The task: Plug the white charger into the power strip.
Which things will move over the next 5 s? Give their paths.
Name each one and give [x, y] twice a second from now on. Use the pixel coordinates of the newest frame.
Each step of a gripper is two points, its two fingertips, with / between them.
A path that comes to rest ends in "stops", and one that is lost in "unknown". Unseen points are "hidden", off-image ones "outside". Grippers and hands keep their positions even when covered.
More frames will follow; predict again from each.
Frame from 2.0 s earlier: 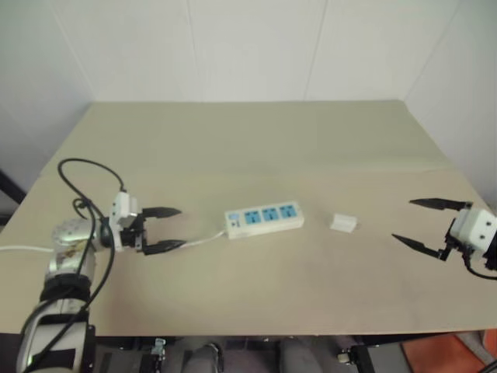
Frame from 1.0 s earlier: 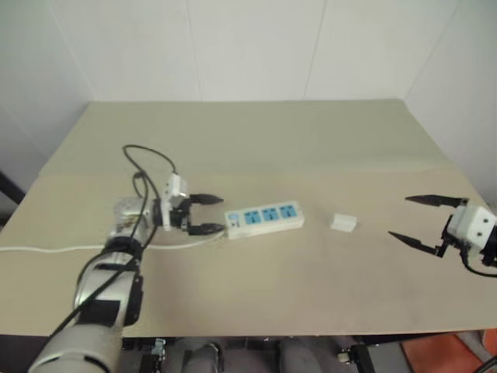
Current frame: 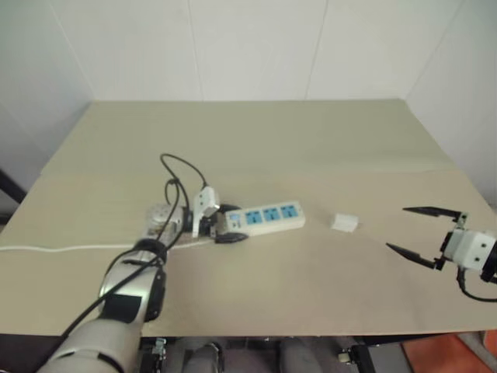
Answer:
white power strip with blue sockets: [265, 220] [265, 219] [266, 223] [271, 232] [272, 232] [269, 232] [269, 232] [269, 232] [269, 232] [269, 234] [271, 241]
white charger: [344, 223] [344, 223] [344, 223] [347, 222] [351, 223] [346, 222] [346, 222] [346, 222] [345, 219] [323, 179] [287, 185]
left gripper: [243, 209]/[248, 236] [243, 210]/[250, 234] [243, 214]/[249, 238] [246, 219]/[252, 246] [248, 218]/[253, 246] [245, 218]/[251, 246] [245, 218]/[250, 246] [245, 218]/[250, 246] [245, 218]/[250, 246] [246, 221]/[252, 248] [247, 226]/[251, 254]
right gripper: [402, 208]/[385, 243] [400, 209]/[384, 244] [391, 197]/[380, 232] [349, 178]/[349, 203] [325, 195]/[322, 208] [332, 202]/[329, 226] [329, 207]/[328, 231] [332, 211]/[329, 229] [332, 213]/[332, 225] [311, 166]/[307, 174] [282, 171]/[276, 183]

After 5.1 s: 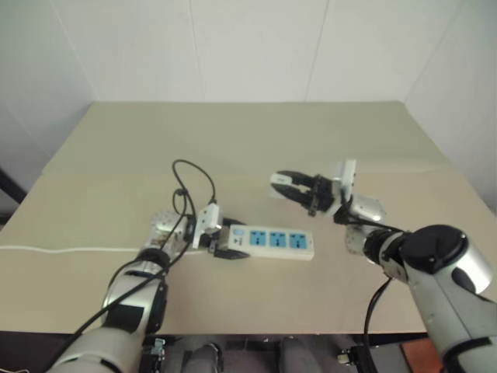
white charger: [280, 186] [267, 207] [258, 215] [256, 218] [259, 217] [262, 217] [265, 219] [264, 220] [264, 221] stops
right gripper: [276, 172]/[270, 184] [261, 193]/[258, 205] [252, 201]/[250, 213] [249, 205]/[247, 217] [253, 203]/[251, 215] [256, 204]/[253, 216] [259, 205]/[256, 218] [258, 207]/[255, 219] [257, 208]/[255, 220] stops

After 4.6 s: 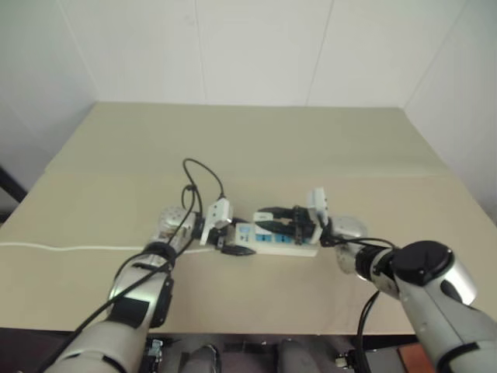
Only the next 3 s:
left gripper: [252, 224]/[257, 252] [253, 225]/[257, 253] [253, 226]/[257, 255] [252, 227]/[256, 256] [251, 229]/[254, 257] [251, 226]/[253, 254] [248, 211]/[245, 240]
right gripper: [257, 210]/[255, 222] [258, 212]/[256, 224] [259, 214]/[256, 226] [258, 215]/[254, 234] [257, 216]/[252, 241] [257, 217]/[252, 246] [265, 218]/[261, 247]

